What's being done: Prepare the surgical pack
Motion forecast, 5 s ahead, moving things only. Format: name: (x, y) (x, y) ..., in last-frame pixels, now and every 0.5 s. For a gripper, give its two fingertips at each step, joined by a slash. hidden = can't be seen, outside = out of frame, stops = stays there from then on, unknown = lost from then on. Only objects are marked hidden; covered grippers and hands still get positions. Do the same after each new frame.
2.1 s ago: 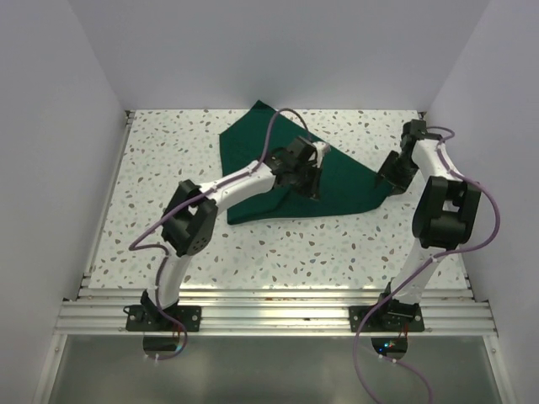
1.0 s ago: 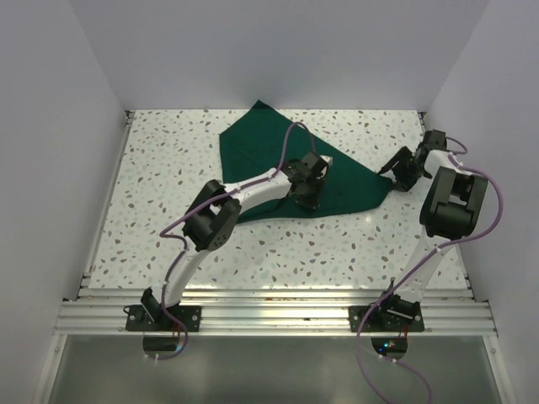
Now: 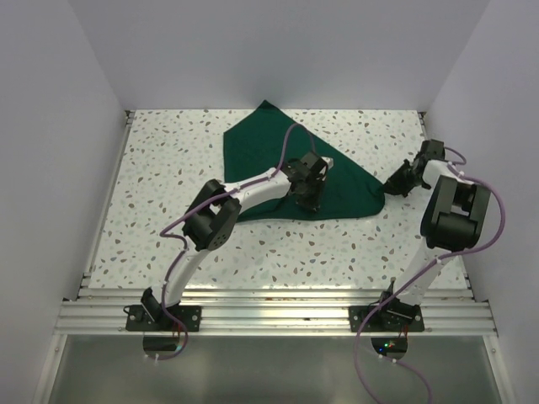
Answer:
dark green surgical drape: (290, 173) (289, 173) (286, 171) (278, 169) (269, 167) stops
left gripper: (314, 210)/(318, 210) (310, 207)/(313, 206) (309, 209)/(313, 208) (275, 188)/(279, 186) (230, 184)/(234, 181) (218, 212)/(221, 210) (211, 214)/(215, 211) (204, 213)/(207, 210) (211, 203)/(214, 200) (223, 189)/(225, 186) (225, 195)/(227, 193)
right gripper: (382, 187)/(385, 190) (377, 179)/(380, 183) (362, 166)/(365, 170) (328, 144)/(331, 147) (280, 134)/(283, 137) (240, 151)/(244, 152) (233, 162)/(236, 164) (229, 174)/(233, 176) (247, 179)/(252, 182) (273, 182)/(278, 186) (284, 203)/(289, 206)

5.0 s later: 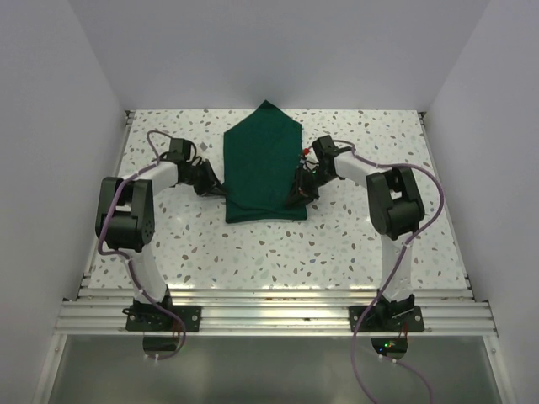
dark green surgical drape: (264, 167) (264, 167) (264, 167) (265, 165) (266, 163) (266, 162) (266, 162) (266, 163) (266, 163) (266, 165) (268, 182)
left gripper: (225, 195)/(227, 193) (226, 175)/(229, 172) (238, 163)/(240, 160) (234, 150)/(239, 145) (220, 132)/(228, 125) (219, 133)/(229, 124) (225, 137)/(234, 130) (229, 137)/(232, 134) (228, 138)/(230, 135) (226, 142)/(228, 140) (231, 169)/(233, 166)
right gripper: (284, 204)/(289, 206) (279, 171)/(283, 173) (273, 156)/(277, 159) (281, 144)/(286, 149) (295, 124)/(302, 133) (301, 120)/(310, 129) (298, 121)/(305, 129) (297, 124)/(300, 128) (296, 124)/(299, 128) (299, 123)/(301, 126) (308, 145)/(310, 148)

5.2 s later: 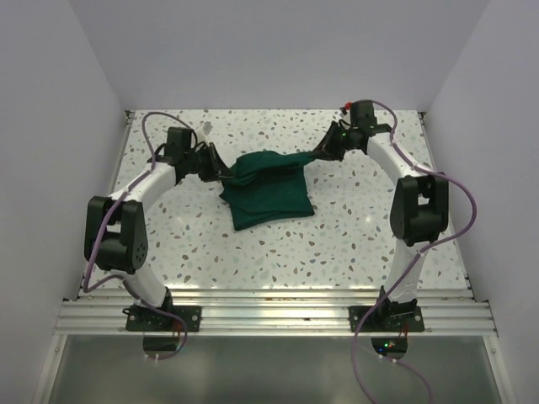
dark green surgical drape: (269, 189) (271, 198) (271, 204) stops
left gripper: (233, 178)/(235, 176) (230, 201)/(235, 197) (223, 210)/(233, 205) (217, 201)/(230, 196) (215, 197)/(228, 191) (216, 190)/(229, 185) (220, 178)/(232, 172) (227, 177)/(239, 170) (244, 178)/(256, 173) (253, 185)/(257, 182) (261, 220)/(264, 218)
right gripper: (311, 153)/(313, 157) (312, 170)/(321, 176) (307, 162)/(325, 169) (283, 155)/(298, 160) (268, 166)/(277, 169) (266, 173)/(271, 175) (268, 185)/(276, 187) (282, 201)/(299, 202) (309, 176)/(323, 183) (311, 179)/(324, 186) (311, 191)/(324, 197)

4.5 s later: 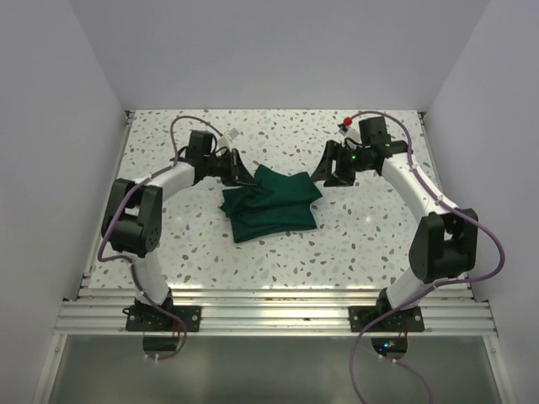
dark green surgical drape: (271, 205) (273, 207) (278, 214) (278, 214) (278, 214) (274, 212) (273, 215) (274, 220) (274, 219) (272, 214) (271, 212)
left gripper: (253, 185)/(257, 183) (262, 224)/(265, 221) (254, 246)/(263, 243) (227, 227)/(243, 222) (229, 217)/(237, 213) (229, 216)/(233, 213) (227, 213)/(232, 208) (224, 208)/(233, 201) (222, 204)/(230, 197) (219, 201)/(225, 196) (229, 200)/(234, 196)
right gripper: (311, 179)/(324, 186) (311, 192)/(324, 198) (314, 191)/(328, 199) (309, 187)/(326, 196) (309, 192)/(317, 197) (307, 190)/(311, 192) (306, 186)/(312, 190) (306, 182)/(315, 190) (302, 175)/(312, 183) (296, 167)/(303, 172) (298, 179)/(304, 183)

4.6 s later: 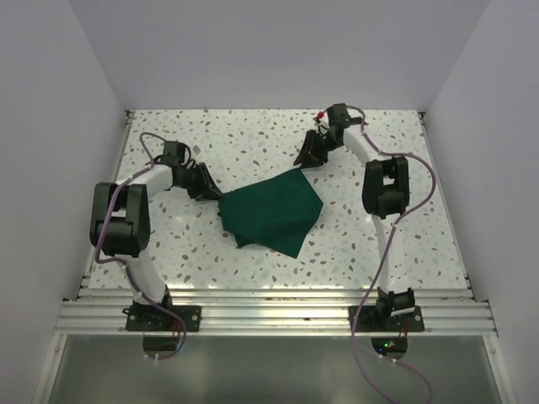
dark green surgical drape: (272, 212) (271, 211) (270, 211) (264, 203) (257, 196) (256, 195) (256, 195) (256, 195) (255, 195) (253, 196) (247, 198)
left gripper: (218, 200)/(223, 196) (233, 199)/(238, 196) (248, 198)/(253, 196) (256, 198)/(262, 197) (272, 198)/(279, 197) (280, 211)/(286, 210) (277, 217)/(283, 216) (274, 218)/(280, 218) (274, 217)/(280, 216) (275, 212)/(280, 211) (273, 206)/(278, 205)
right gripper: (294, 164)/(301, 168) (300, 185)/(306, 189) (306, 206)/(311, 210) (304, 201)/(308, 204) (308, 178)/(324, 192) (318, 188)/(339, 204) (317, 199)/(340, 214) (305, 200)/(318, 215) (298, 200)/(303, 208) (292, 195)/(296, 200) (278, 183)/(282, 188)

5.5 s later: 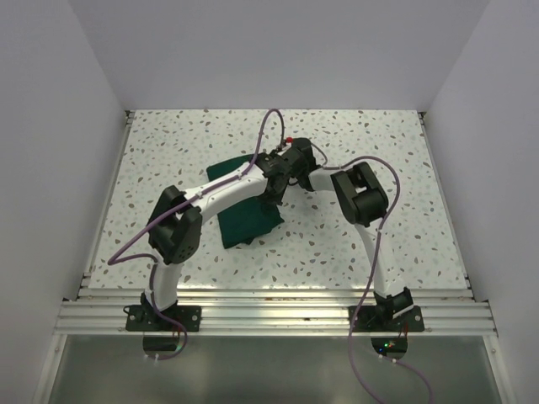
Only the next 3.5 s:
left gripper: (275, 207)/(280, 205) (280, 206)/(287, 209) (255, 174)/(262, 174) (263, 179)/(268, 178) (257, 169)/(262, 168) (237, 153)/(245, 150) (215, 181)/(226, 176) (203, 208)/(214, 202)
right gripper: (274, 173)/(277, 178) (289, 164)/(294, 169) (275, 182)/(278, 186) (269, 206)/(272, 209) (275, 225)/(278, 228) (282, 233)/(286, 236) (284, 225)/(288, 228) (284, 221)/(289, 222)

